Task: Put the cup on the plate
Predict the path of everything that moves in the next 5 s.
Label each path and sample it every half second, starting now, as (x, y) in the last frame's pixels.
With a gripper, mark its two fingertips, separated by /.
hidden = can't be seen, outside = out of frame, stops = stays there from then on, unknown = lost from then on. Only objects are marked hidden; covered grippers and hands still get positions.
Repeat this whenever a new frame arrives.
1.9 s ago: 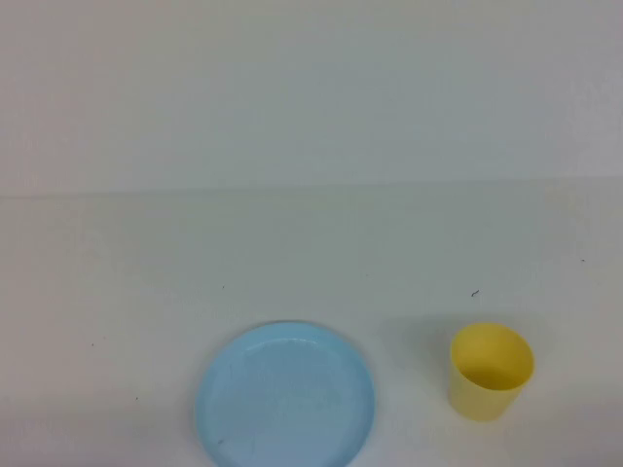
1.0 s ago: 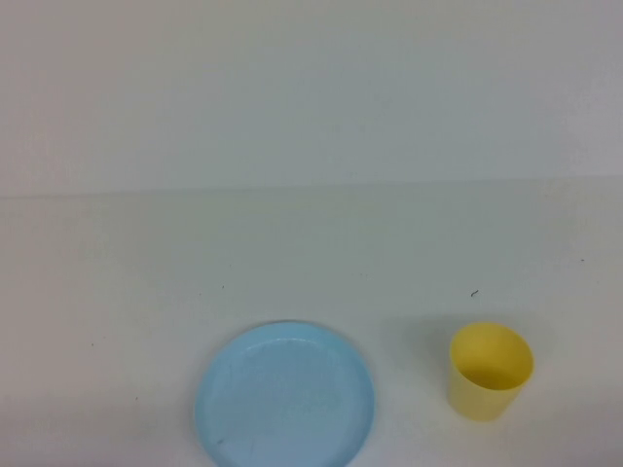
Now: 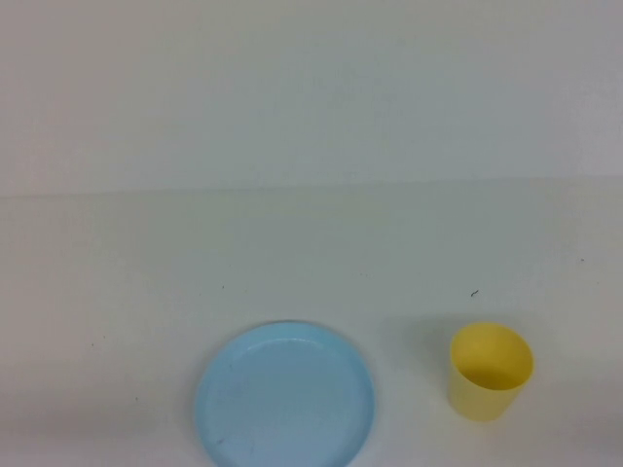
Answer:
robot's left gripper: outside outside outside outside outside outside (66, 271)/(107, 270) (189, 335)/(220, 342) (195, 363)/(224, 370) (197, 373)/(218, 379) (208, 370)/(209, 371)
robot's right gripper: outside outside outside outside outside outside outside (620, 349)/outside (621, 350)/outside outside outside

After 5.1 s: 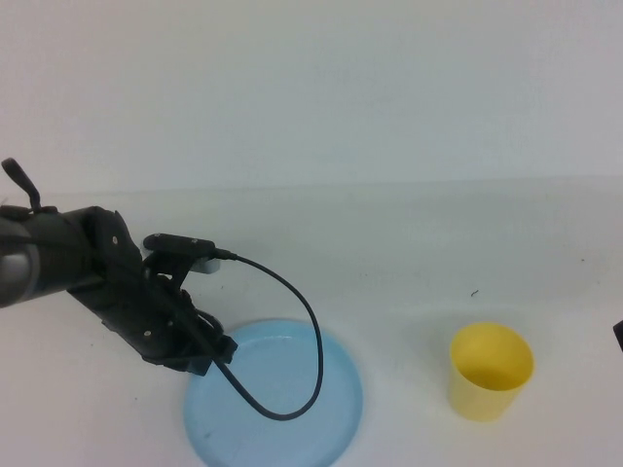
light blue plate: (274, 398) (331, 372) (350, 380) (356, 389) stops
yellow cup: (490, 371) (490, 371) (493, 371) (494, 371) (495, 371) (476, 334) (368, 333) (363, 363) stops
robot's left gripper: (208, 369)/(209, 369) (265, 328)/(265, 329) (291, 325)/(292, 325) (264, 276)/(283, 282) (173, 126)/(174, 126) outside outside outside outside outside outside
robot's right gripper: outside outside (601, 321)/(621, 314) (542, 347)/(576, 326) (505, 355)/(531, 337) (508, 301)/(510, 299) (376, 315)/(378, 313) (374, 342)/(381, 336) (370, 277)/(401, 250) (608, 229)/(609, 228) outside

